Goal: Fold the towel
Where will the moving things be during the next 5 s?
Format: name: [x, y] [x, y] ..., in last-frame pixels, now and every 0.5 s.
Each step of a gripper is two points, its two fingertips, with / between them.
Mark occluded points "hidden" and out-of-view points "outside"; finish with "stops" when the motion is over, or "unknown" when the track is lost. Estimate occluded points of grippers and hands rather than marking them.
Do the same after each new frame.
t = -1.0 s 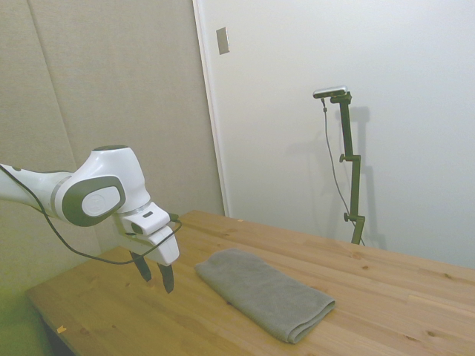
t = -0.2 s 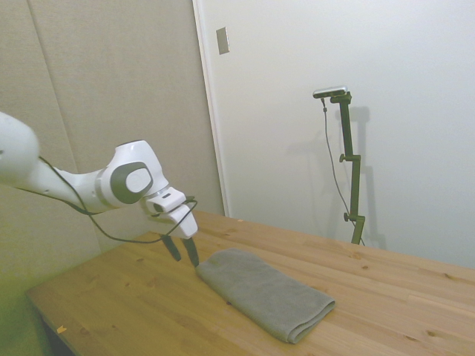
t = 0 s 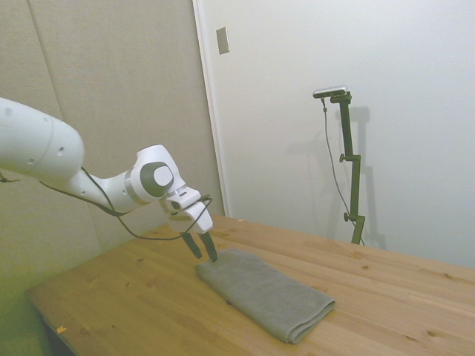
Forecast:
gray towel: [265, 294] [265, 294] [265, 294] [265, 294] [265, 294] [265, 294] [266, 294] [263, 289] [266, 288] [269, 286] [278, 292]
gripper: [214, 258]/[200, 256] [226, 248]/[215, 249] [222, 250]/[212, 252] [222, 253]/[212, 257] [225, 257]/[216, 261] [228, 261]/[219, 264] [225, 264]/[221, 265] [225, 251]/[224, 251] [230, 243]/[230, 243] [247, 250]/[247, 250] [265, 263]/[264, 263]

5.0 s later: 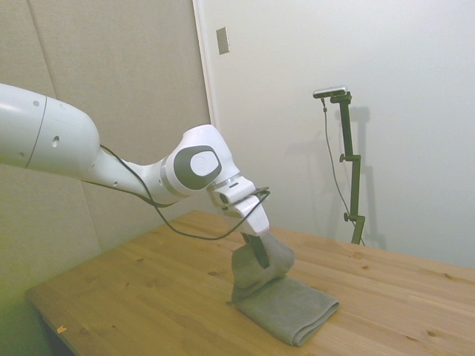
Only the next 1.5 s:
gray towel: [278, 292] [288, 300] [291, 306] [292, 310]
gripper: [265, 263]/[264, 263] [279, 277]/[279, 277] [286, 279]/[278, 273] [210, 260]/[196, 251]

